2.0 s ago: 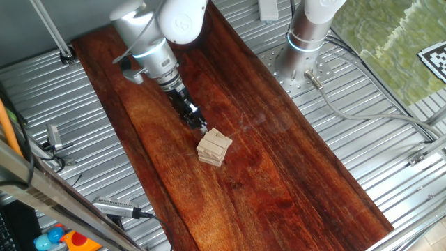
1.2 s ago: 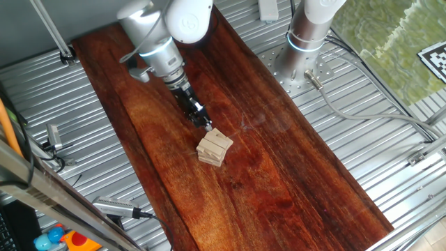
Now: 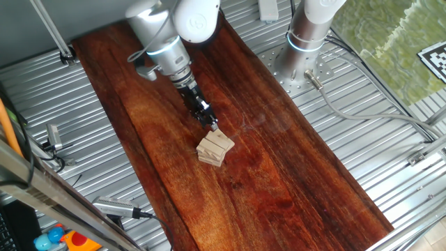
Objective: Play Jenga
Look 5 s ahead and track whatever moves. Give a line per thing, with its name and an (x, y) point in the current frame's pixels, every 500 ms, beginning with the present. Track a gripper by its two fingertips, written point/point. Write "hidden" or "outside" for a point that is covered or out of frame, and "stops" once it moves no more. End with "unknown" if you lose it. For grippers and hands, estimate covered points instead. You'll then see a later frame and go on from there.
gripper: (216, 129)/(206, 125) (217, 128)/(210, 125) (217, 128)/(207, 124) (215, 125)/(205, 120) (213, 125)/(203, 120) (215, 124)/(203, 119) (216, 124)/(201, 117) (217, 124)/(201, 116) (216, 125)/(199, 117) stops

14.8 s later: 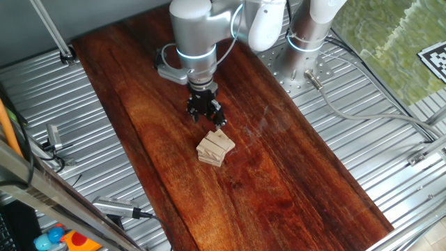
gripper: (217, 128)/(198, 121) (219, 128)/(199, 120) (220, 128)/(201, 120) (224, 128)/(200, 118) (226, 128)/(202, 117) (226, 130)/(202, 119) (225, 129)/(203, 120) (221, 126)/(201, 118) (215, 129)/(196, 121) (213, 123)/(194, 115) (211, 125)/(192, 116)

